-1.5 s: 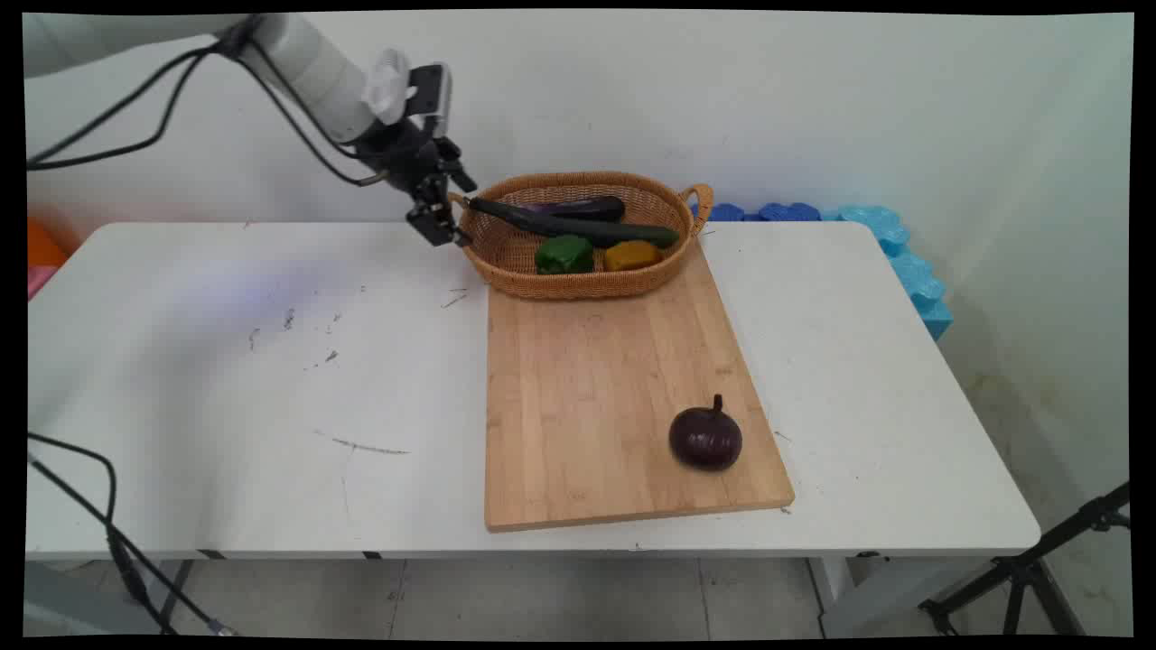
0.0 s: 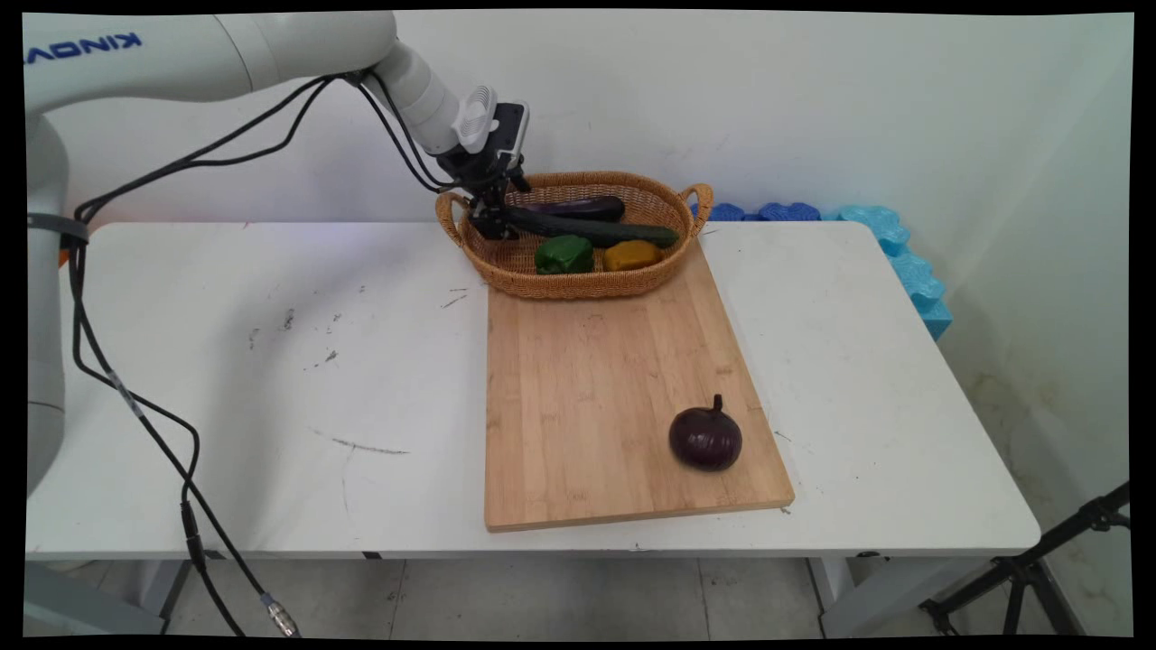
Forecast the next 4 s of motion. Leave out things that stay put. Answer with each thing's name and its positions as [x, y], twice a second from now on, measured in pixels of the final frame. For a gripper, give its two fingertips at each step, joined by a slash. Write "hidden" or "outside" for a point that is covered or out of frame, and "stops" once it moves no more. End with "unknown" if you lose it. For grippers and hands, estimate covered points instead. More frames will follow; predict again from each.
dark green cucumber: [574, 226] [576, 227] [578, 224] [578, 206] [574, 186] [569, 178] [569, 193] [575, 228] [580, 263]
black robot gripper: [513, 237]/[526, 190] [513, 233]/[519, 212] [513, 226]/[518, 206] [509, 203]/[516, 183] [499, 184]/[506, 162] [487, 182]/[497, 159] [486, 202]/[496, 178] [495, 243]/[505, 217] [503, 284]/[513, 257]

